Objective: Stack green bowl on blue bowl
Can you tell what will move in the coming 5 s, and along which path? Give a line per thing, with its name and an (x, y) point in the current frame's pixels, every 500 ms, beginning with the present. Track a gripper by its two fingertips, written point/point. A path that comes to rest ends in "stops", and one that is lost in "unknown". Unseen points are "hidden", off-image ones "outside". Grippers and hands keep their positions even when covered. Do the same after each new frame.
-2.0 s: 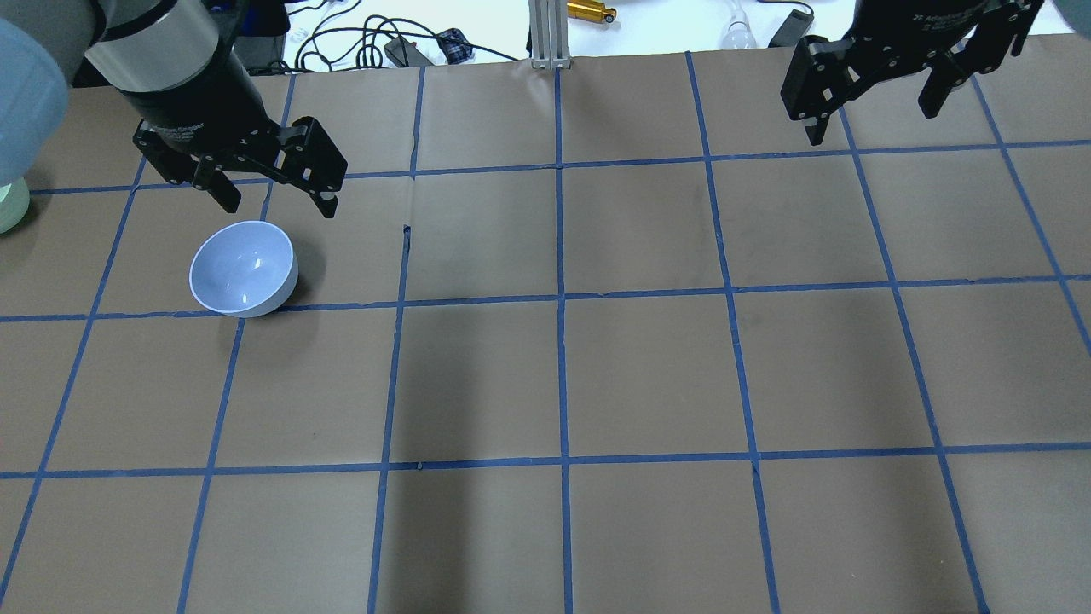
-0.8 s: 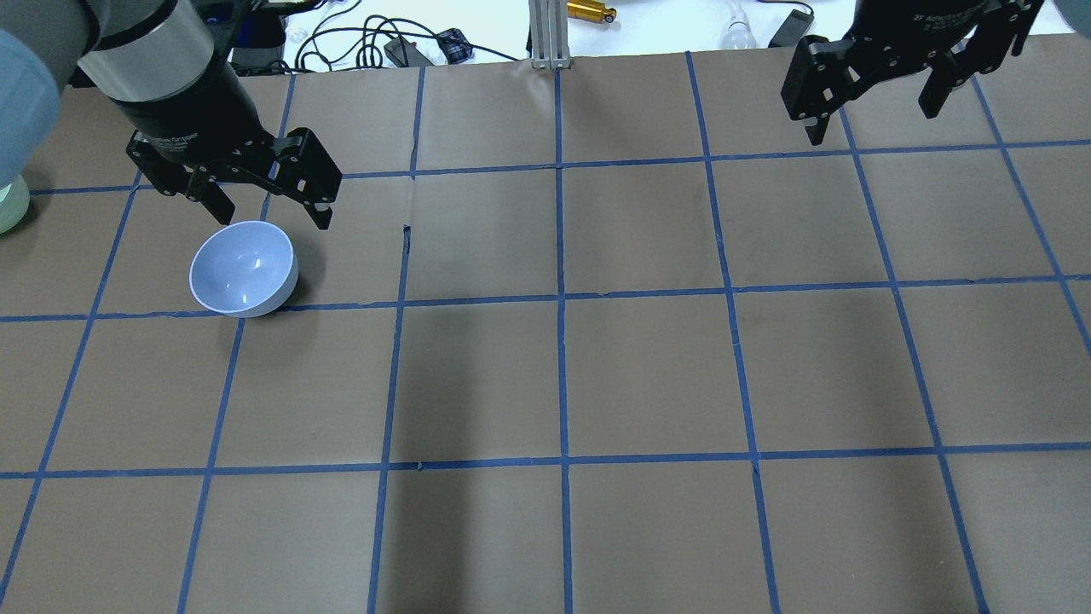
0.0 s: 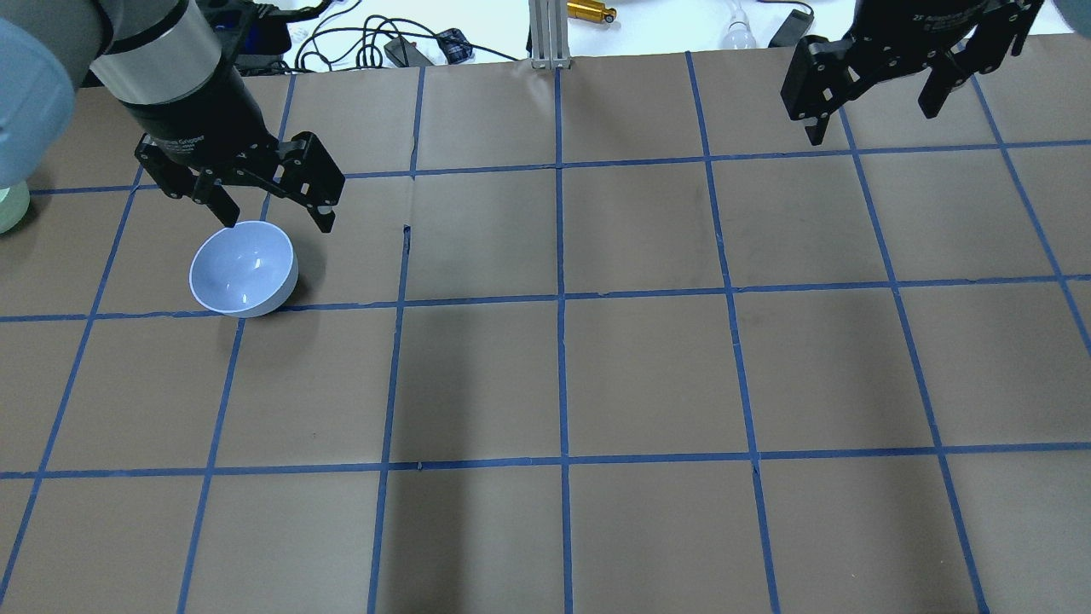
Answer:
robot's left gripper: (238, 221)/(325, 225) (153, 197)/(228, 213) (66, 188)/(121, 217) outside/(36, 220) outside outside outside outside outside outside outside

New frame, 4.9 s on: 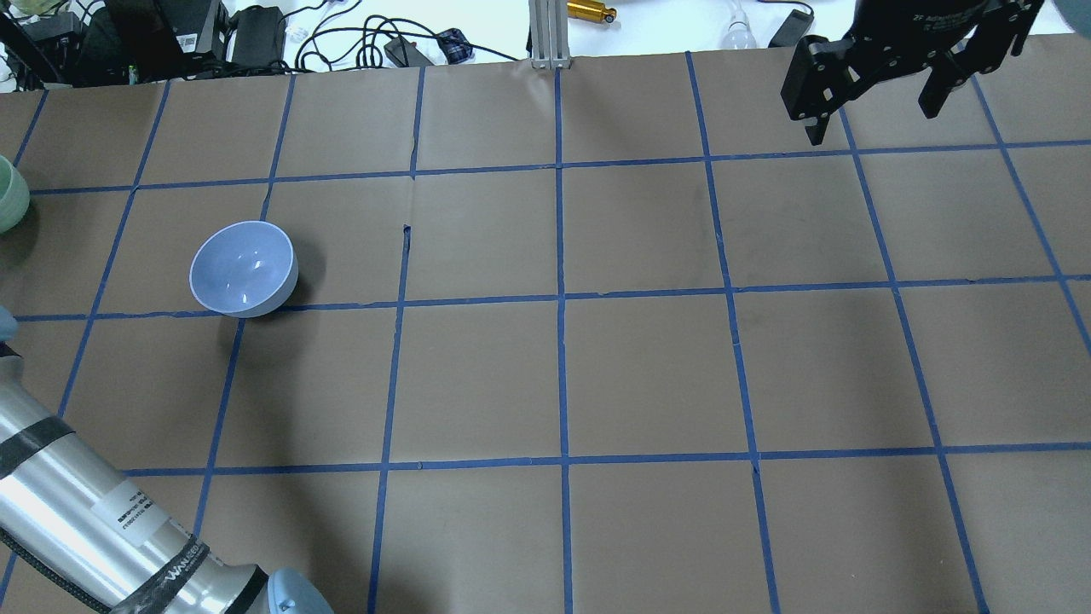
green bowl: (5, 194) (5, 194) (3, 193) (2, 193) (2, 183) (2, 169) (5, 154) (34, 142) (75, 147) (131, 175) (186, 204)
robot's left gripper: outside outside outside outside outside outside outside (27, 176)/(29, 179) (118, 172)/(120, 174) (212, 195)/(215, 197) (253, 231)/(256, 233)

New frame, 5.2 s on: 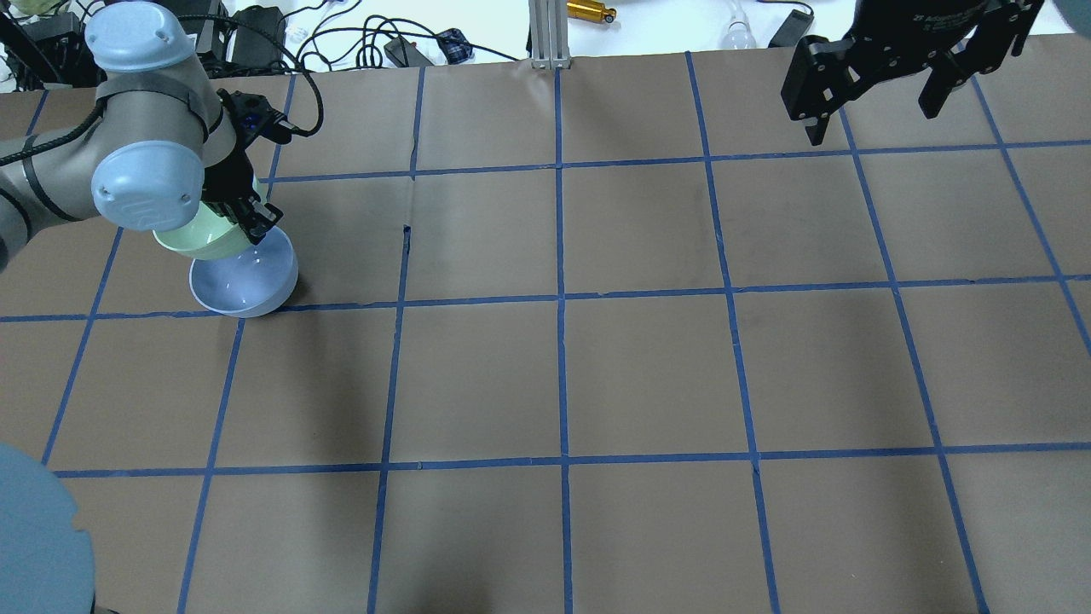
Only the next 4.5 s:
green bowl: (208, 215) (213, 238) (214, 245) (234, 265) stops
robot's left gripper: (256, 240)/(259, 242) (260, 264)/(263, 266) (261, 269)/(265, 271) (251, 265)/(278, 279) (224, 231)/(282, 255) (235, 192)/(308, 197) (279, 176)/(362, 178) (268, 209)/(358, 211) (230, 227)/(320, 233) (226, 251)/(318, 250)

